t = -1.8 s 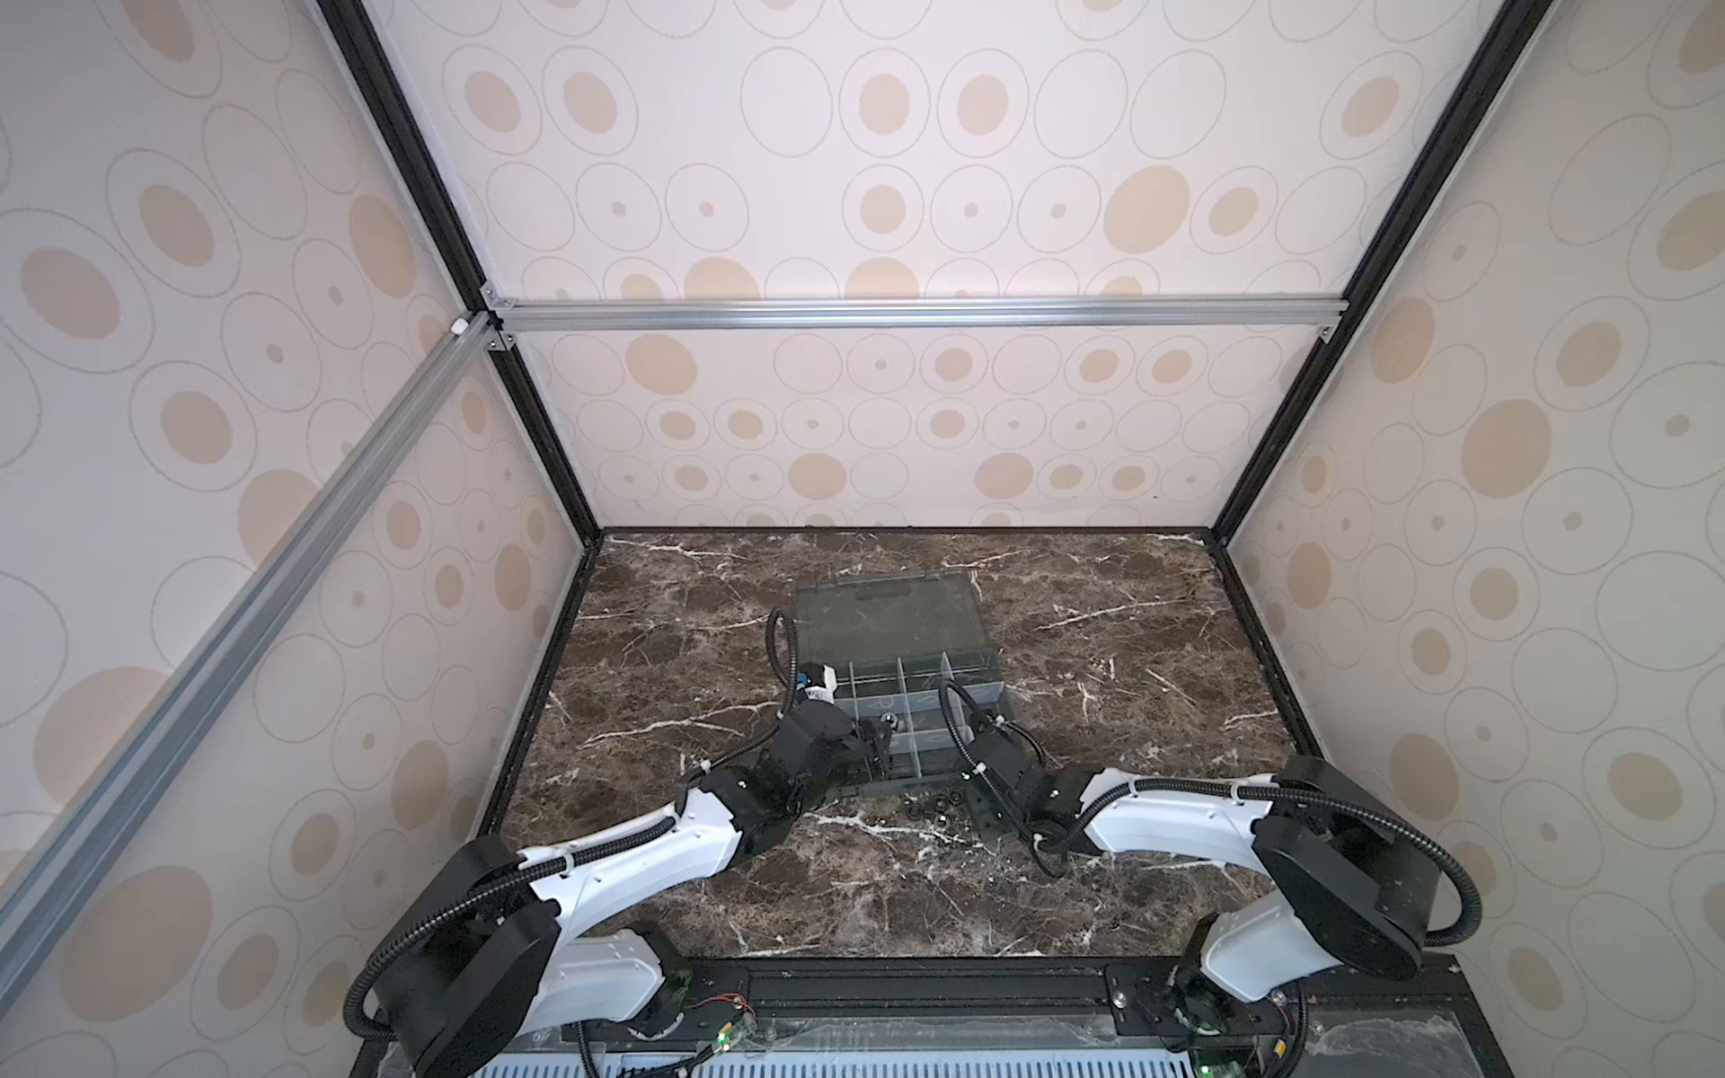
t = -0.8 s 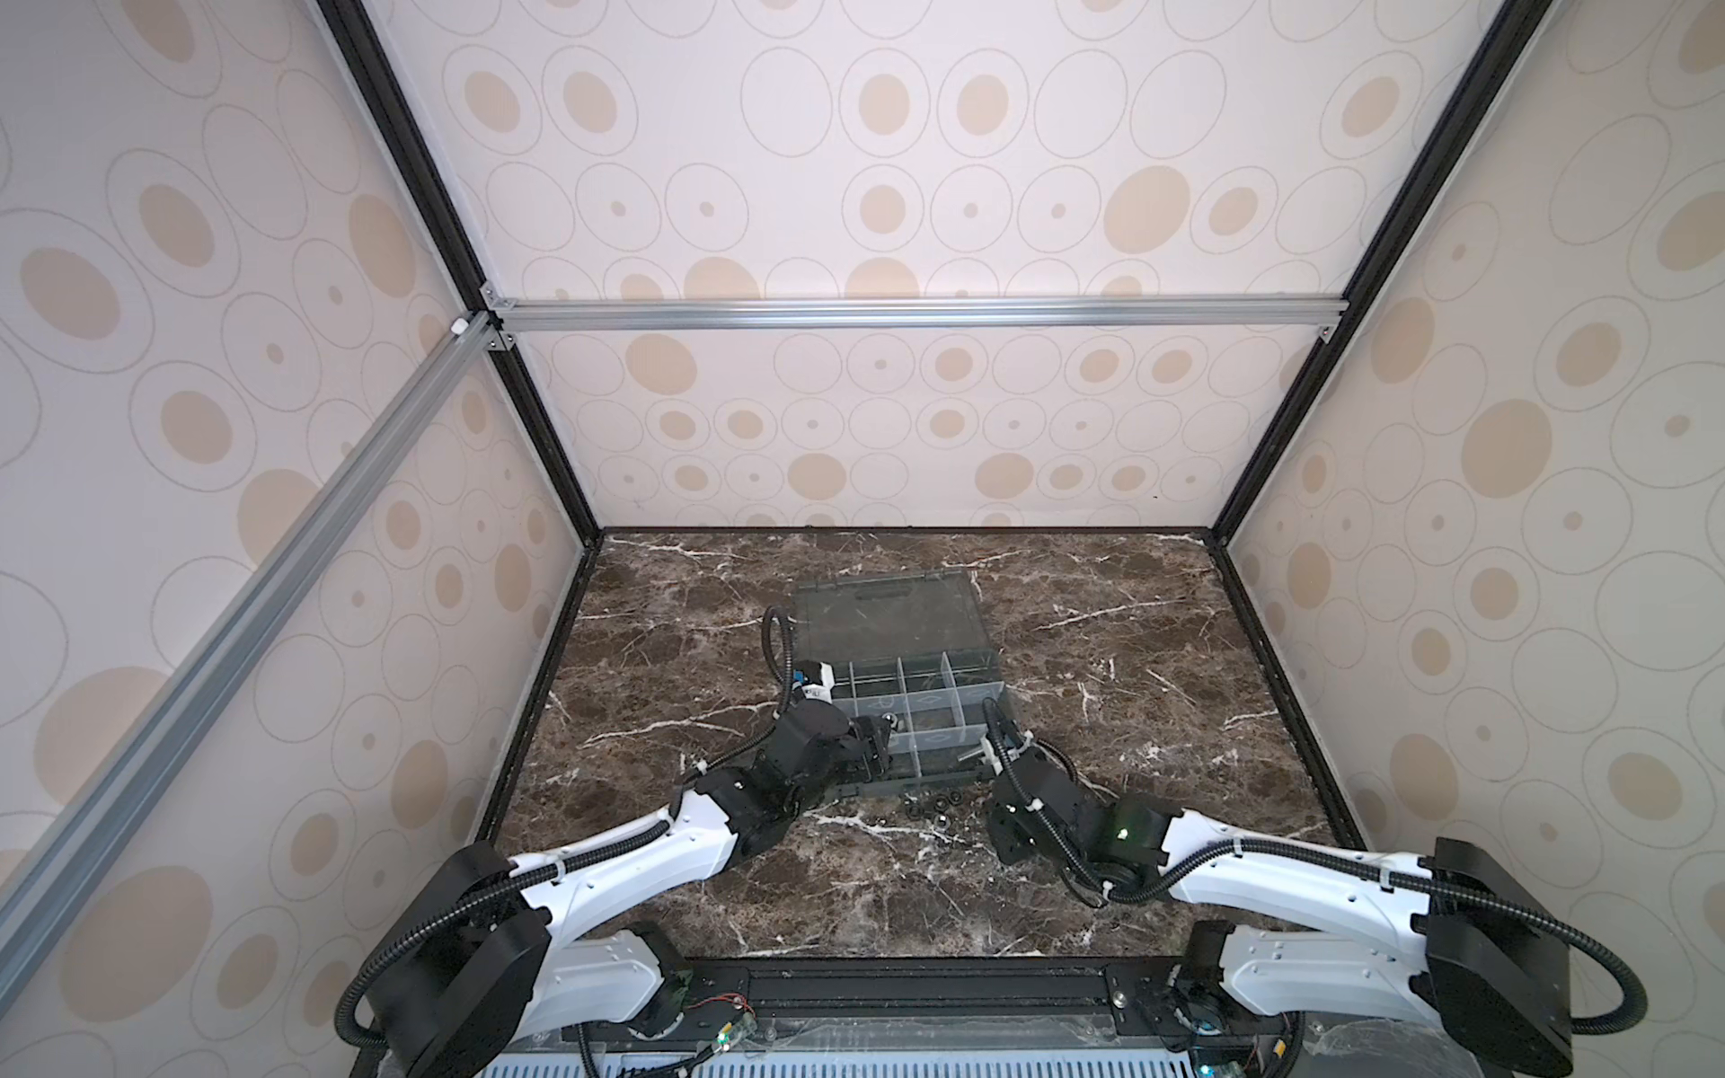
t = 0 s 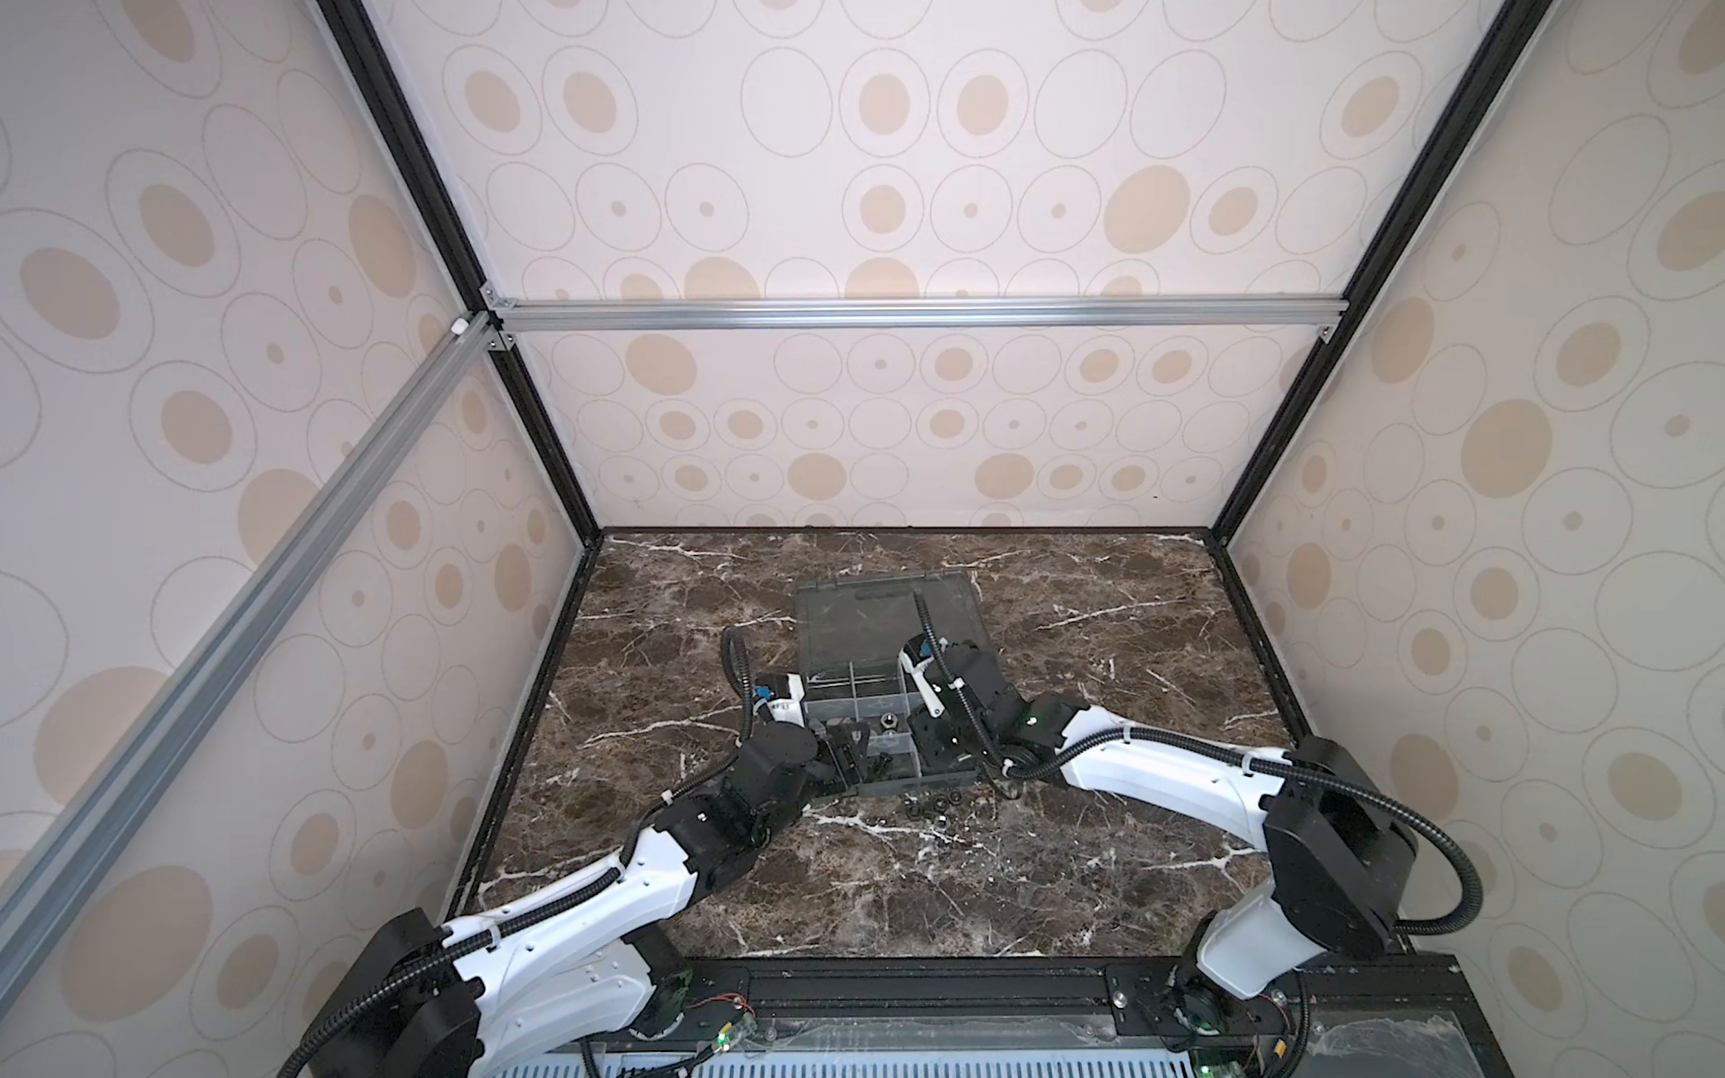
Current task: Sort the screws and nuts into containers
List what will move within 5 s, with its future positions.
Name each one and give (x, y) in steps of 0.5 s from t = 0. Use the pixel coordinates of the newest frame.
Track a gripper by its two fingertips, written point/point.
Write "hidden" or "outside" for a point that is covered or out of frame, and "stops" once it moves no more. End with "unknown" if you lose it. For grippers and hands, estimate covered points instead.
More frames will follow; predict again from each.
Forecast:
robot's left gripper: (824, 740)/(865, 726) (818, 749)/(859, 734) (821, 751)/(862, 738) (836, 744)/(876, 735) (878, 748)/(919, 745) (922, 791)/(964, 795) (946, 805)/(989, 812) (947, 811)/(990, 819) (941, 817)/(984, 825) stops
robot's right gripper: (910, 720)/(922, 713) (877, 712)/(892, 703) (878, 716)/(899, 704) (935, 710)/(959, 698) (991, 743)/(1017, 732) (1023, 772)/(1051, 762) (1027, 785)/(1055, 778) (1031, 793)/(1059, 787) stops

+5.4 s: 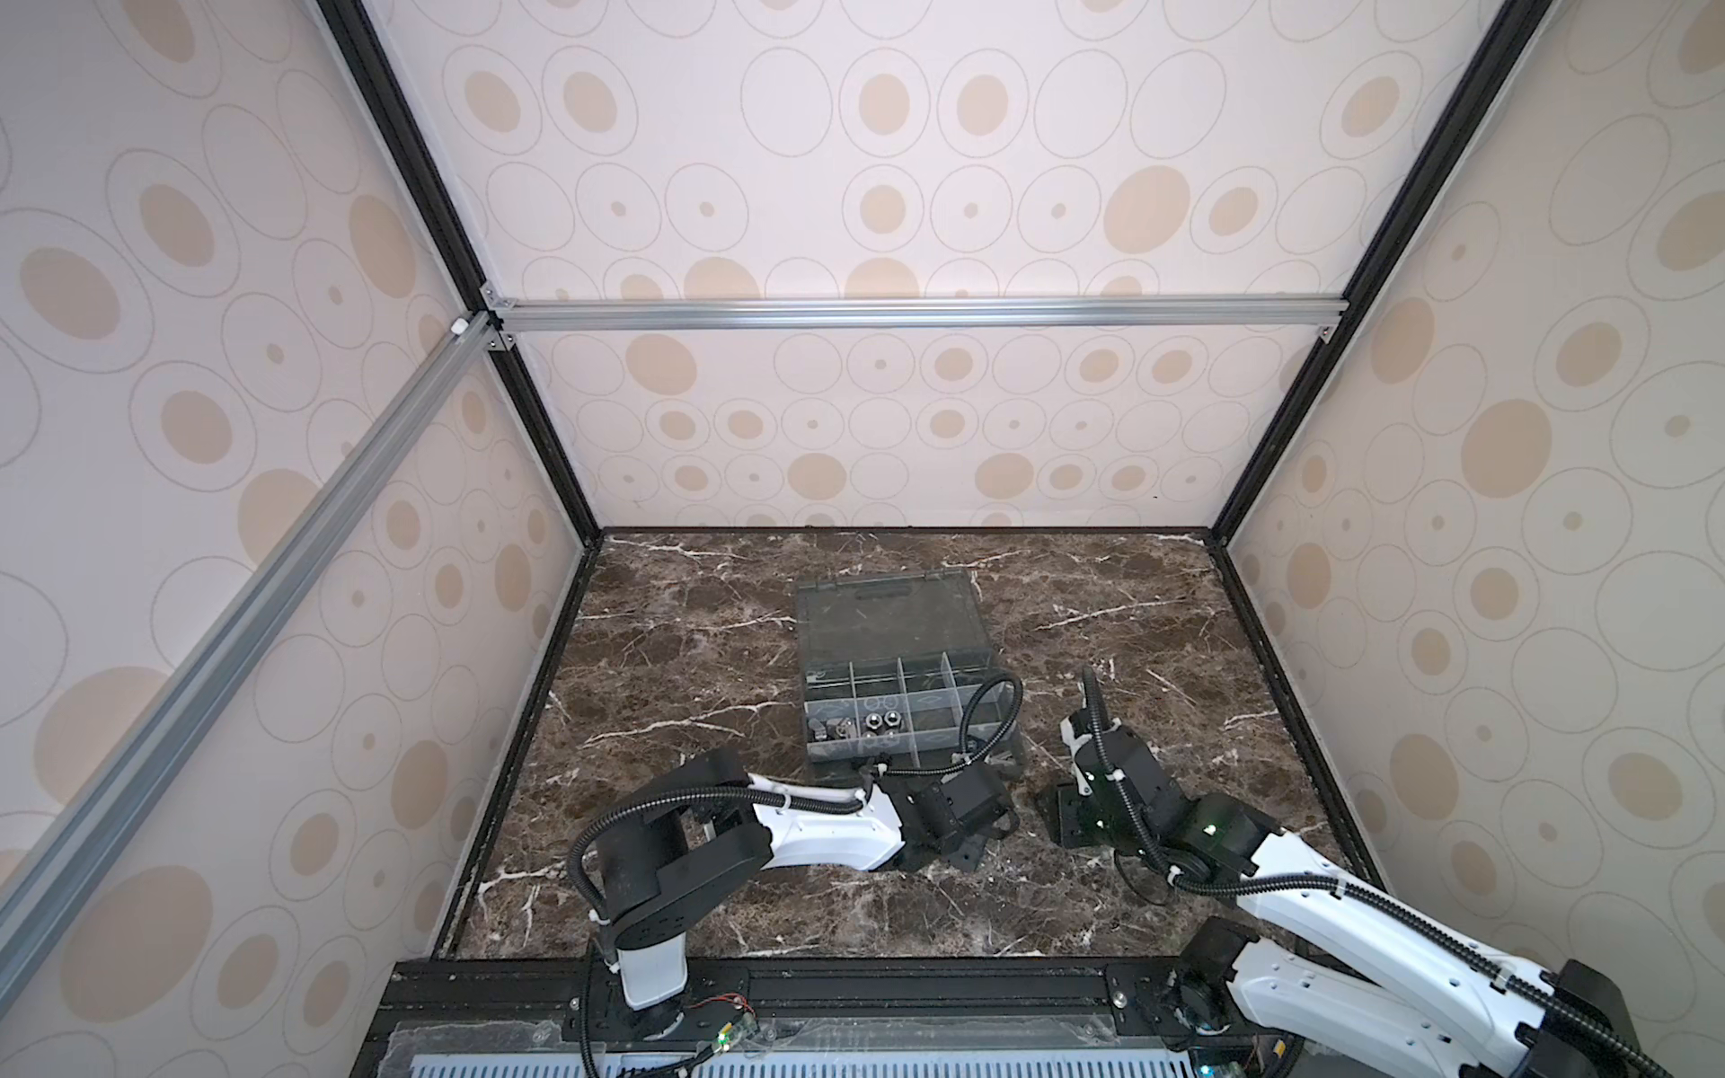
robot's left gripper: (954, 825)/(977, 834) (954, 826)/(975, 834) (957, 832)/(975, 840) (962, 836)/(975, 842) (965, 820)/(977, 826) (920, 706)/(932, 708) (893, 703)/(911, 704) (876, 711)/(904, 711) (861, 723)/(889, 720) (854, 733)/(882, 729) (847, 741)/(874, 735)

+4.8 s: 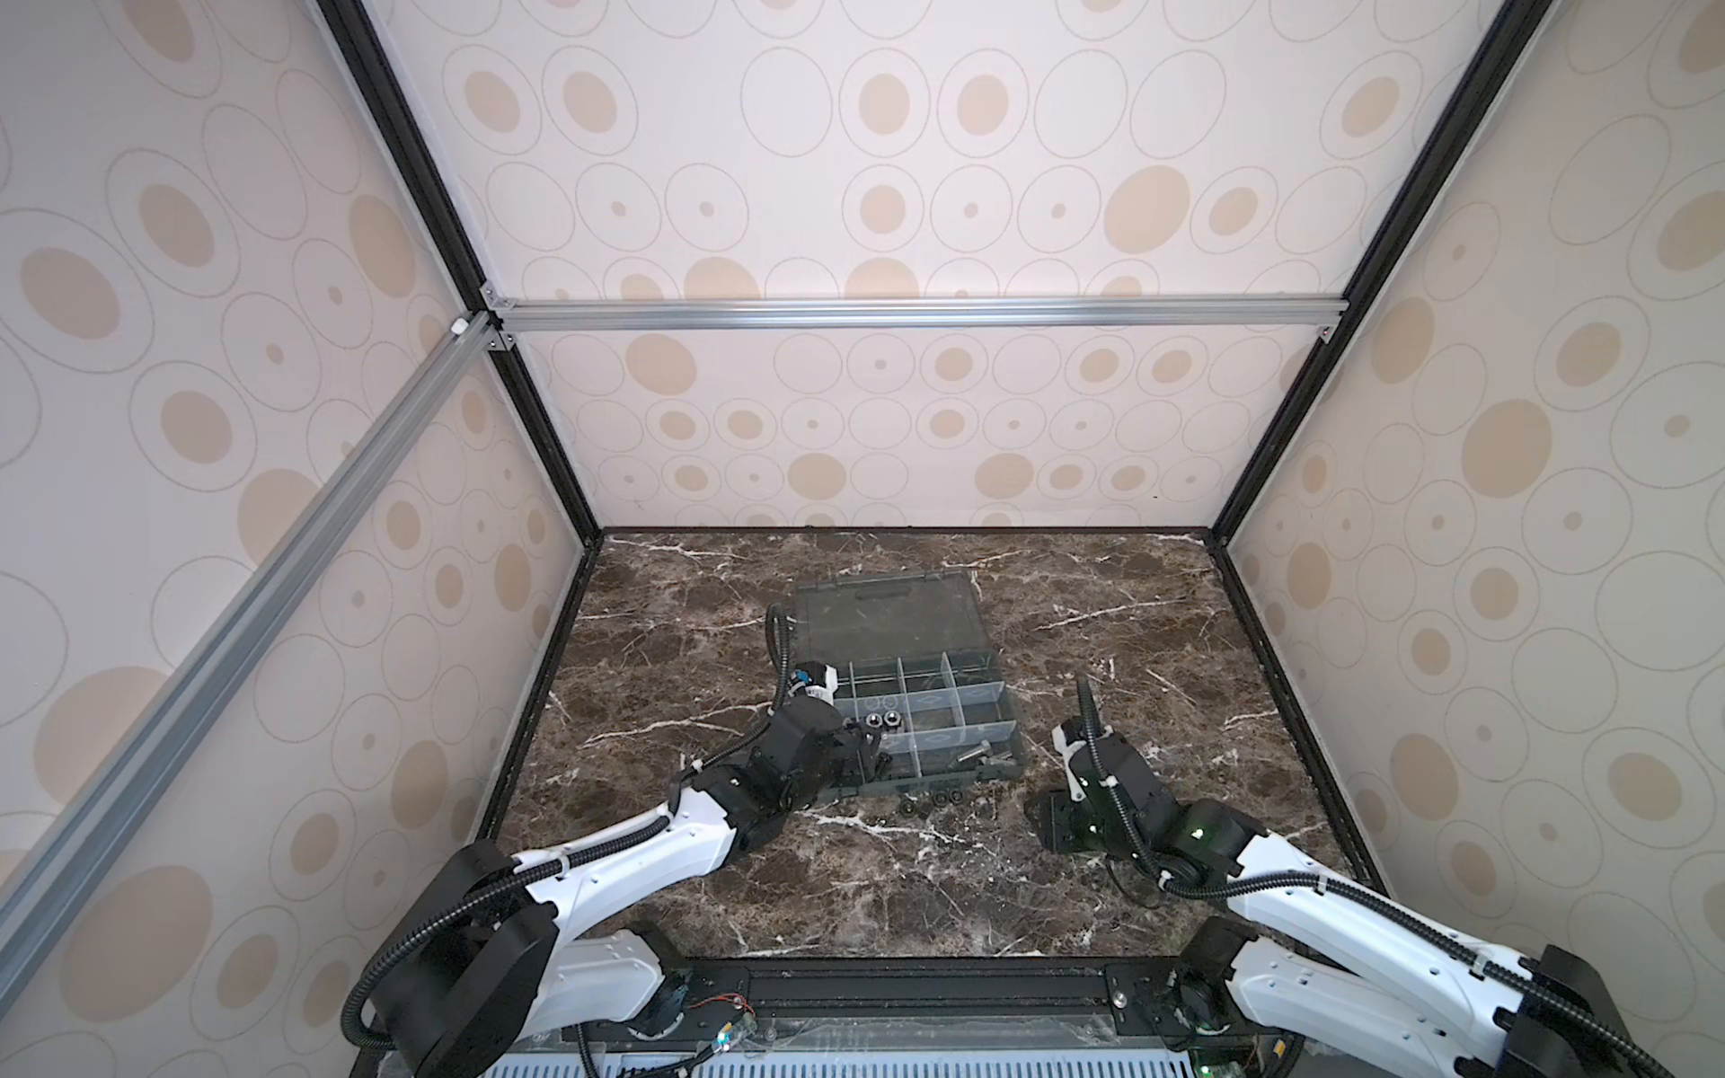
robot's left gripper: (850, 737)/(877, 733) (843, 743)/(869, 737) (824, 743)/(850, 736) (797, 757)/(822, 748) (791, 761)/(815, 751) (791, 761)/(815, 751) (791, 762)/(815, 752) (790, 764)/(815, 754) (795, 764)/(819, 754) (802, 768)/(826, 758) (814, 759)/(839, 751)
robot's right gripper: (1026, 807)/(1054, 805) (993, 826)/(1020, 817) (944, 808)/(968, 793) (908, 810)/(929, 790) (895, 821)/(915, 799) (893, 830)/(911, 808) (896, 819)/(904, 810) (897, 783)/(905, 773) (939, 701)/(949, 695) (925, 705)/(950, 691) (956, 718)/(983, 706)

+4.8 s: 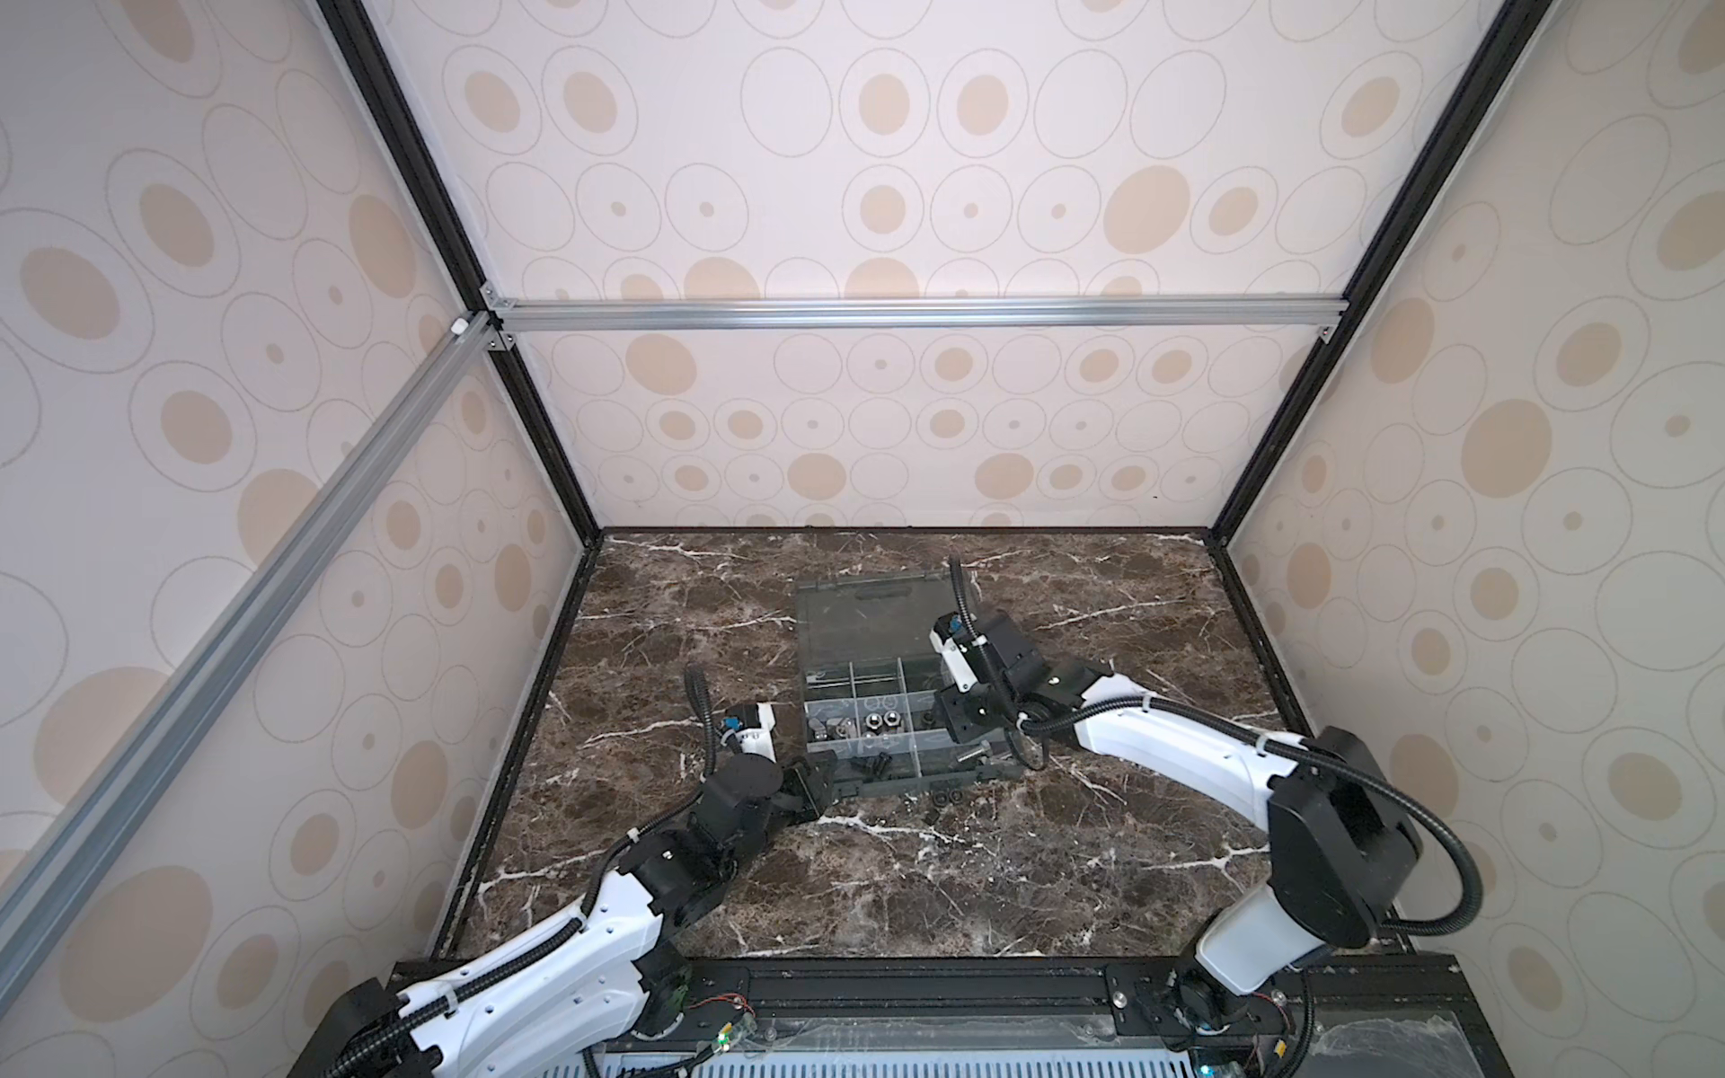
robot's left gripper: (808, 764)/(833, 755) (830, 755)/(855, 748) (887, 763)/(915, 763) (926, 785)/(957, 791) (926, 801)/(957, 810) (926, 811)/(953, 821) (932, 817)/(947, 823) (944, 814)/(949, 816) (956, 704)/(962, 705) (938, 697)/(951, 699) (921, 692)/(955, 695)
robot's right gripper: (936, 711)/(962, 699) (991, 747)/(1019, 735) (1021, 763)/(1053, 754) (1032, 773)/(1065, 766) (1039, 777)/(1072, 771) (1041, 780)/(1074, 775) (1044, 783)/(1077, 777) (1051, 785)/(1085, 780) stops

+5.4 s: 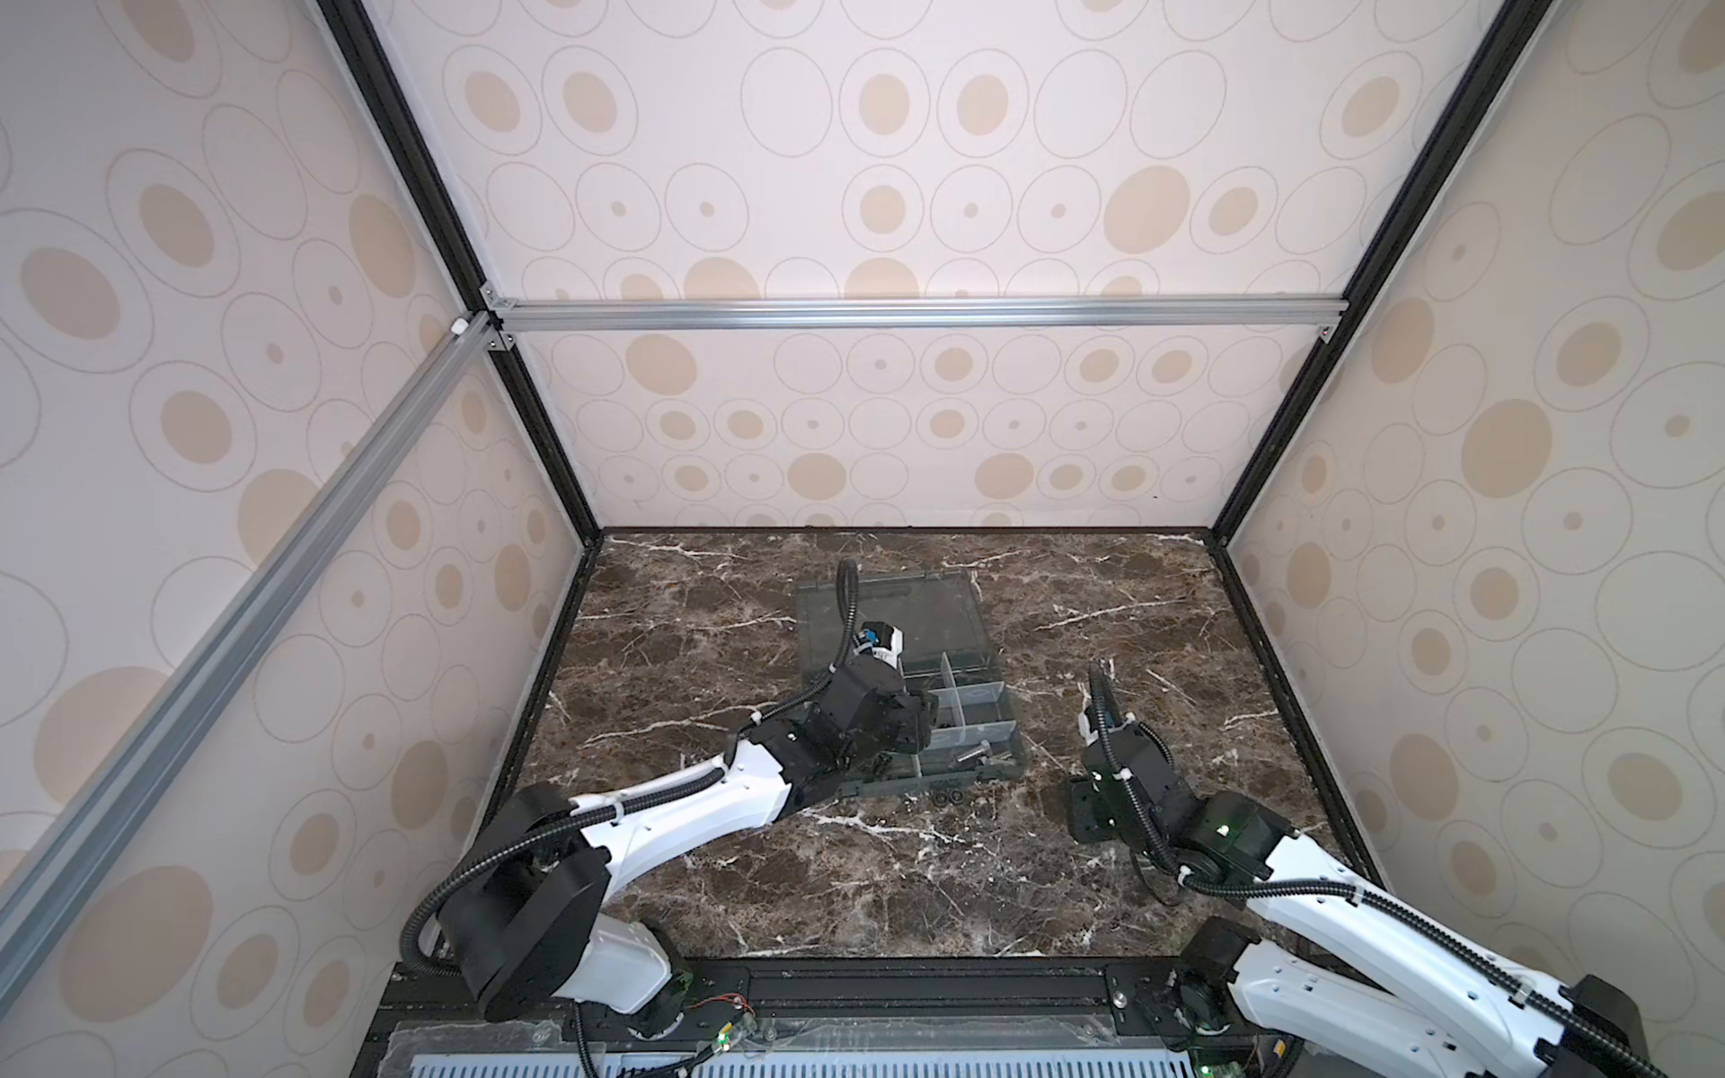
robot's left gripper: (900, 699)/(935, 699) (882, 706)/(917, 704) (879, 711)/(913, 708) (874, 734)/(908, 729) (855, 741)/(888, 735) (846, 747)/(878, 740) stops
robot's right gripper: (1060, 789)/(1095, 784) (1039, 802)/(1071, 796) (1014, 809)/(1045, 802) (967, 811)/(994, 796) (931, 811)/(955, 792) (919, 808)/(943, 789) (917, 809)/(941, 789) (907, 805)/(929, 785) (911, 803)/(933, 784) (932, 807)/(953, 789) (916, 799)/(938, 780)

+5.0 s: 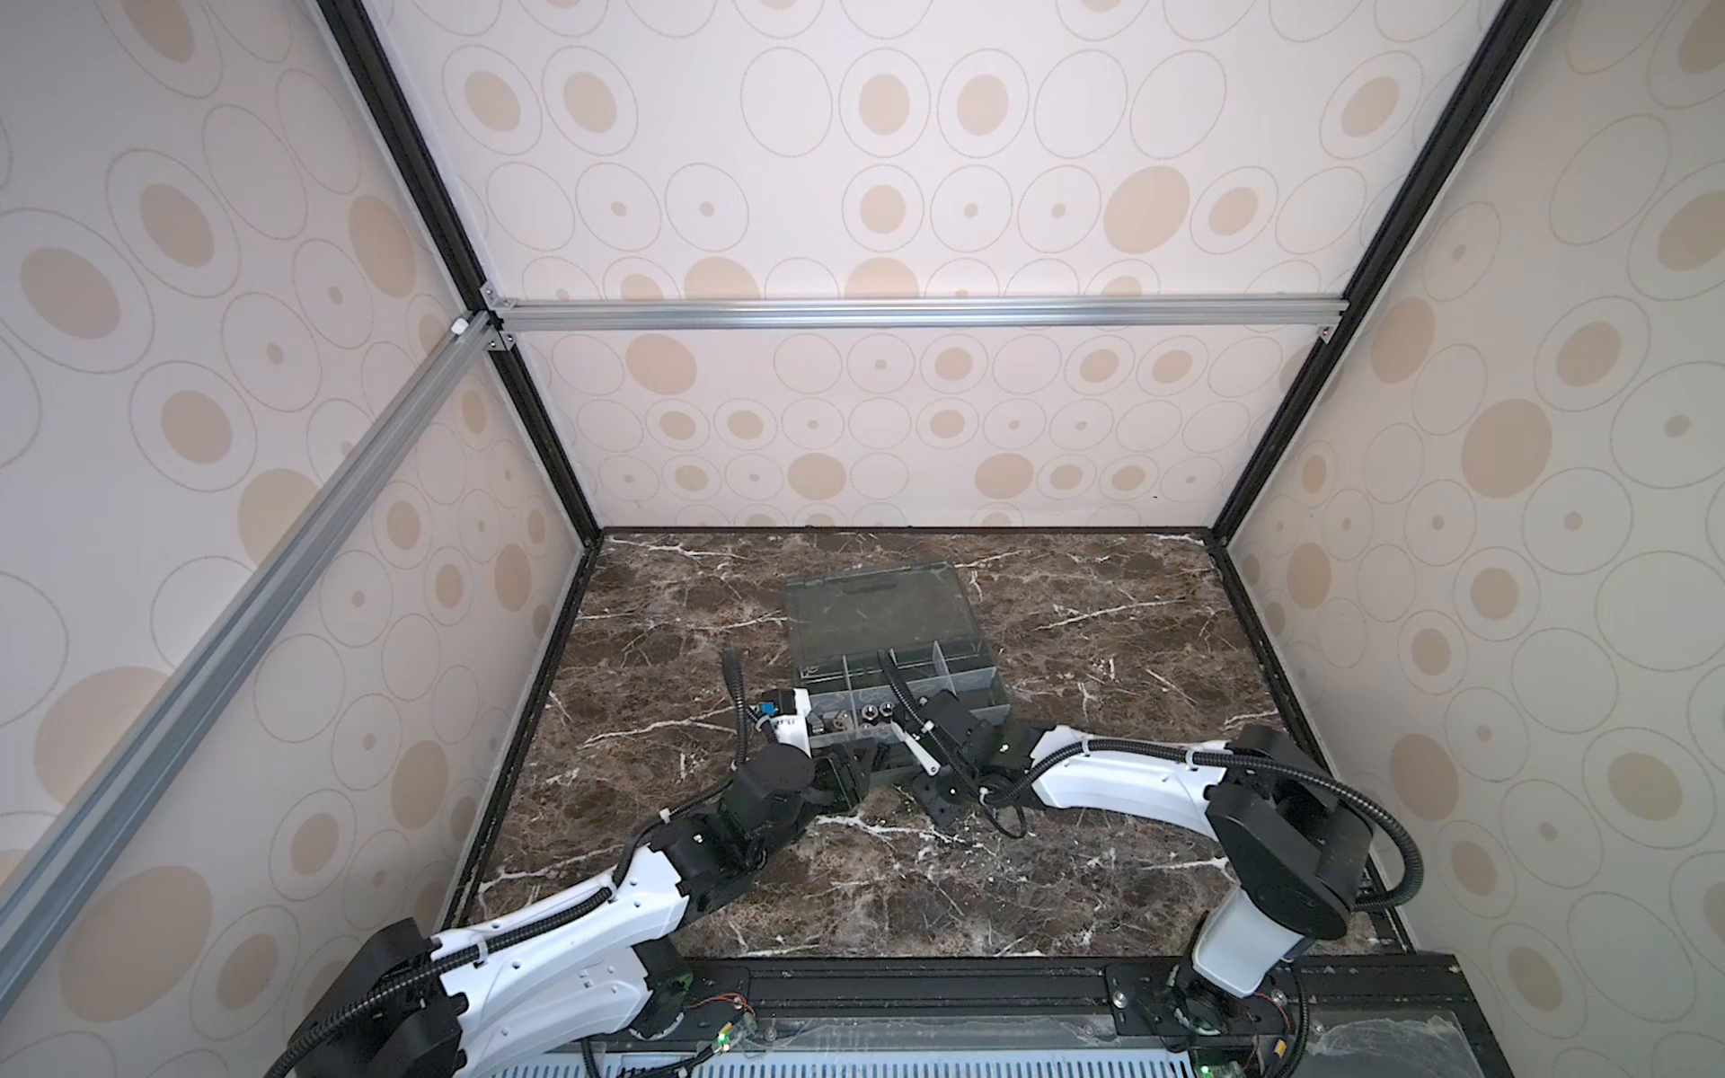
robot's left gripper: (841, 753)/(873, 744) (838, 759)/(871, 751) (837, 759)/(870, 751) (838, 758)/(870, 749) (852, 766)/(884, 758) (864, 765)/(896, 759) (881, 770)/(913, 764) (935, 762)/(971, 765) (951, 782)/(987, 792) stops
robot's right gripper: (916, 799)/(938, 780) (923, 803)/(937, 791) (938, 806)/(947, 798) (925, 685)/(935, 678) (923, 702)/(944, 690) (944, 693)/(969, 681) (1003, 762)/(1030, 751) (1031, 790)/(1059, 785) stops

